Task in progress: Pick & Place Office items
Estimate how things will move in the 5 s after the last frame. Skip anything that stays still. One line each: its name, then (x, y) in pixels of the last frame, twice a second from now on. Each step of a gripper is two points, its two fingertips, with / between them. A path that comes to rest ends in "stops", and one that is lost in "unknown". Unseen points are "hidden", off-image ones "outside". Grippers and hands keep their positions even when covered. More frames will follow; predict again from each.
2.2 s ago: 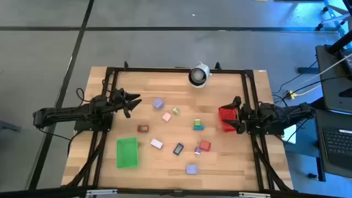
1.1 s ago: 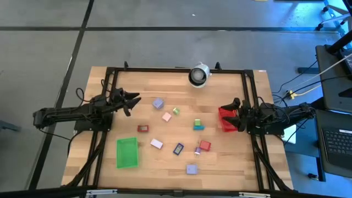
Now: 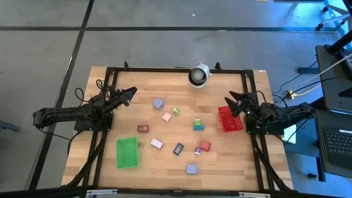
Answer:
robot's right gripper: (225, 97)/(230, 92) (227, 95)/(230, 91) (226, 95)/(228, 92) (220, 96)/(225, 90) (206, 112)/(210, 101) (204, 126)/(205, 115) (202, 132)/(202, 120) (201, 131)/(201, 122) (202, 129)/(202, 121) (201, 128)/(202, 121) (201, 126)/(202, 125)

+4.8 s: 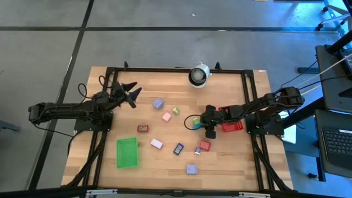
teal rectangular eraser: (198, 126) (198, 125) (198, 125) (199, 124) hidden hidden hidden hidden (181, 102) stops
robot's left gripper: (137, 83)/(142, 88) (136, 82)/(141, 86) (136, 81)/(141, 86) (136, 81)/(140, 86) (134, 80)/(139, 84) (138, 84)/(141, 87) (140, 86)/(143, 90) (145, 94)/(146, 98) (152, 93)/(154, 99) (173, 97)/(174, 104) (183, 100)/(184, 108)
robot's right gripper: (201, 126)/(201, 123) (202, 127)/(202, 126) (201, 125)/(203, 120) (199, 127)/(203, 122) (197, 127)/(203, 122) (196, 127)/(201, 123) (198, 126)/(199, 125) (187, 115)/(188, 114) (178, 98)/(178, 97) stops

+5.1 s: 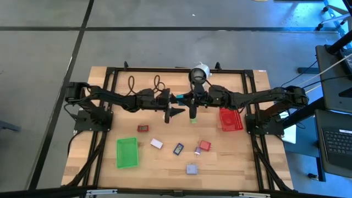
teal rectangular eraser: (180, 100) (180, 101) (180, 101) (179, 105) hidden hidden hidden hidden hidden (130, 150) (130, 150)
robot's left gripper: (185, 102)/(185, 110) (186, 102)/(187, 106) (186, 103)/(186, 105) (184, 108)/(184, 110) (164, 139)/(164, 140) (128, 150)/(130, 151) (129, 156)/(131, 156) (127, 156)/(132, 157) (128, 153)/(134, 154) (147, 115)/(151, 116) (149, 98)/(153, 101)
robot's right gripper: (177, 98)/(177, 97) (177, 100)/(177, 98) (177, 100)/(177, 97) (184, 99)/(185, 91) (196, 103)/(198, 95) (197, 108)/(198, 99) (197, 108)/(198, 99) (197, 108)/(198, 99) (195, 102)/(200, 96) (191, 114)/(197, 109) (192, 116)/(200, 114)

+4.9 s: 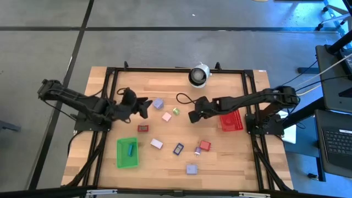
small light green block: (194, 119) hidden hidden hidden hidden (196, 84) (202, 83) hidden hidden hidden hidden
robot's left gripper: (148, 98)/(153, 101) (151, 94)/(154, 98) (151, 90)/(154, 94) (149, 85)/(153, 89) (149, 78)/(153, 81) (149, 73)/(153, 75) (145, 70)/(150, 72) (143, 69)/(148, 70) (143, 69)/(148, 71) (143, 69)/(148, 70) (146, 72)/(151, 74)
robot's right gripper: (192, 116)/(200, 113) (189, 118)/(197, 116) (191, 120)/(197, 117) (191, 120)/(195, 117) (182, 94)/(185, 91) (191, 85)/(193, 80) (208, 90)/(212, 87) (225, 107)/(230, 106) (227, 115)/(231, 115) (225, 115)/(230, 114) (224, 115)/(231, 115)

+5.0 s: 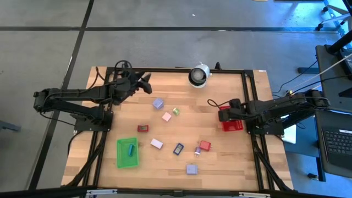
robot's left gripper: (146, 72)/(151, 74) (158, 98)/(161, 105) (145, 120)/(144, 129) (145, 124)/(144, 133) (145, 123)/(144, 132) (145, 123)/(144, 132) (145, 125)/(144, 132) (145, 126)/(144, 133) (146, 126)/(145, 133) (146, 127)/(145, 132) (152, 119)/(151, 125)
robot's right gripper: (224, 115)/(231, 115) (218, 111)/(226, 109) (214, 103)/(221, 102) (213, 100)/(221, 99) stops

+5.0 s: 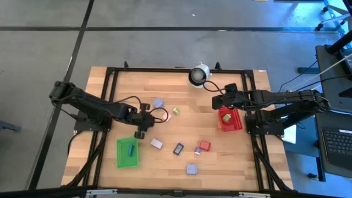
red eraser with label: hidden (174, 98) (173, 89) (167, 124) (143, 148) hidden hidden hidden hidden hidden (126, 150)
robot's left gripper: (152, 119)/(151, 125) (175, 95)/(176, 101) (172, 84)/(173, 91) (175, 120)/(176, 123) (143, 149)/(147, 151) (121, 146)/(127, 147) (122, 145)/(128, 146) (124, 144)/(131, 146) (140, 123)/(145, 129) (146, 124)/(145, 131) (145, 125)/(144, 132)

